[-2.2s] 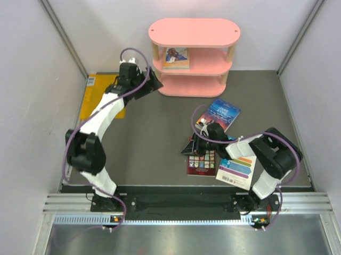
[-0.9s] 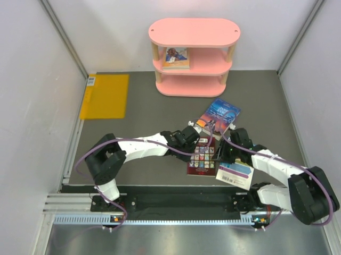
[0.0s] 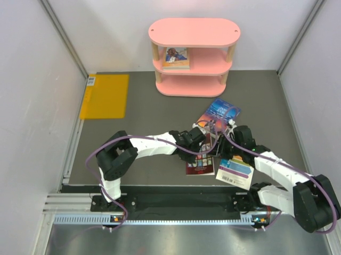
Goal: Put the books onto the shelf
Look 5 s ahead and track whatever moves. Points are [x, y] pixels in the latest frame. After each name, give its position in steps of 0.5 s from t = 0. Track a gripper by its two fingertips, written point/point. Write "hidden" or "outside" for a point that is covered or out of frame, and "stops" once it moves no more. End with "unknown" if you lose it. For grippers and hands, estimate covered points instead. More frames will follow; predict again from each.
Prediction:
dark red book with picture grid: [200, 155] [200, 155] [199, 154] [190, 142] [186, 135] [186, 132] [185, 130] [184, 119] [192, 65] [186, 47] [178, 35]
robot's left gripper: [192, 163]/[192, 163] [193, 164]/[193, 164] [182, 157]/[197, 162] [158, 153]/[174, 152] [170, 150]/[180, 148] [178, 150]/[178, 150] [179, 148]/[181, 148] [181, 139]/[181, 139] [185, 89]/[185, 89] [172, 44]/[172, 44] [165, 42]/[165, 42]
robot's right gripper: [208, 154]/[211, 155] [206, 158]/[208, 159] [204, 156]/[204, 156] [195, 144]/[195, 144] [192, 136]/[192, 136] [192, 135]/[192, 135] [192, 133]/[192, 133] [191, 132]/[192, 133] [193, 147]/[194, 149] [192, 147]/[193, 149] [190, 146]/[192, 148]

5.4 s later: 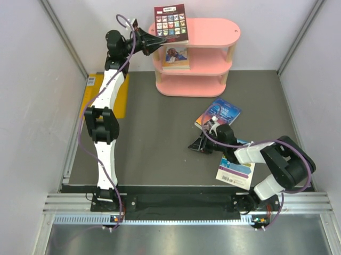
dark red book with picture grid: [171, 24] [169, 28] stops
robot's left gripper: [165, 40]/[165, 40] [163, 39]/[160, 24] [158, 43]/[155, 27] [158, 56]/[157, 41] [156, 54]/[156, 42] [157, 51]/[157, 51] [158, 48]/[158, 48] [165, 45]/[165, 45] [164, 51]/[164, 51] [137, 41]/[137, 41] [140, 40]/[140, 40]

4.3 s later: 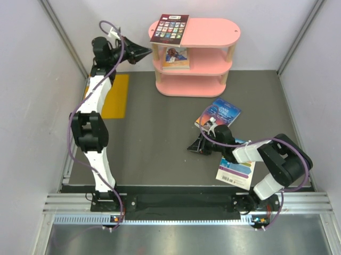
robot's left gripper: [151, 49]/[151, 49] [138, 41]/[138, 41] [146, 38]/[146, 38] [156, 37]/[156, 37] [137, 40]/[137, 40] [175, 114]/[175, 114] [198, 131]/[198, 131] [210, 121]/[210, 121] stops
robot's right gripper: [188, 149]/[190, 150] [187, 148]/[190, 149] [187, 148]/[190, 149] [187, 148]/[190, 149] [188, 148]/[190, 149] [197, 130]/[200, 130] [228, 135]/[231, 137] [226, 134]/[229, 136] [227, 123]/[229, 126] [227, 123]/[229, 125] [226, 119]/[229, 122]

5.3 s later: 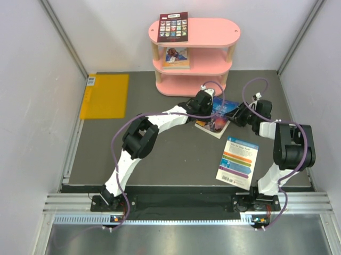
blue Jane Eyre book: [217, 117] [216, 117] [216, 117] [213, 118] [206, 123] [204, 124] [206, 124] stops
robot's left gripper: [210, 120]/[210, 120] [210, 120]/[210, 120] [209, 120]/[209, 120] [176, 123]/[192, 125] [170, 131]/[182, 129] [181, 139]/[188, 134] [189, 141]/[195, 137] [190, 140]/[194, 133] [190, 139]/[192, 130] [187, 126]/[189, 119] [193, 128]/[197, 123]
robot's right gripper: [224, 115]/[227, 118] [217, 112]/[220, 115] [213, 119]/[215, 120] [213, 122]/[213, 122] [201, 129]/[201, 129] [200, 128]/[200, 128] [199, 123]/[199, 123] [199, 120]/[199, 120] [200, 119]/[200, 119] [200, 121]/[200, 121] [200, 122]/[200, 122]

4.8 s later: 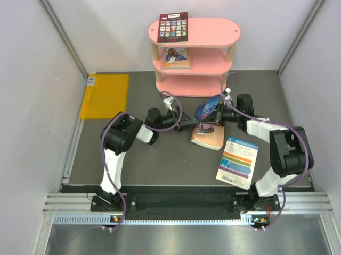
blue Jane Eyre book: [208, 124] [208, 124] [208, 127] [208, 133] [209, 138] [210, 142] [208, 141] [199, 131] [191, 118] [191, 111] [191, 108]
robot's left gripper: [194, 125]/[197, 121] [193, 129]/[197, 124] [199, 126]/[202, 120] [202, 126]/[205, 119] [205, 129]/[210, 124] [206, 134]/[213, 136] [207, 136]/[209, 136] [184, 118]/[187, 118] [181, 110]/[184, 109] [182, 102]/[184, 101] [183, 100]/[185, 99]
robot's right gripper: [200, 122]/[200, 122] [201, 121]/[201, 121] [199, 127]/[199, 127] [201, 139]/[201, 139] [209, 150]/[210, 150] [211, 155]/[211, 155] [209, 156]/[211, 157] [206, 154]/[215, 157] [200, 140]/[206, 144] [198, 132]/[200, 138] [196, 125]/[197, 132]

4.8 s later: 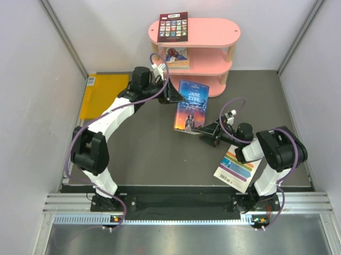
blue Jane Eyre book: [191, 107] [189, 109] [188, 109] [190, 111] [189, 121] [187, 123] [186, 115] [187, 107] [191, 102] [192, 100] [193, 100]
robot's left gripper: [183, 100]/[185, 99] [184, 101]/[186, 100] [183, 102]/[185, 101] [183, 102]/[183, 100] [180, 114]/[181, 112] [179, 118]/[180, 117] [179, 115]/[181, 114] [181, 123]/[186, 123] [180, 122]/[183, 122] stops
robot's right gripper: [198, 129]/[199, 136] [192, 123]/[193, 130] [191, 122]/[191, 128] [193, 123]/[192, 125] [194, 124]/[192, 125] [193, 125]/[193, 126] [193, 120]/[192, 120] [191, 105]/[190, 104] [196, 100]/[195, 100] stops

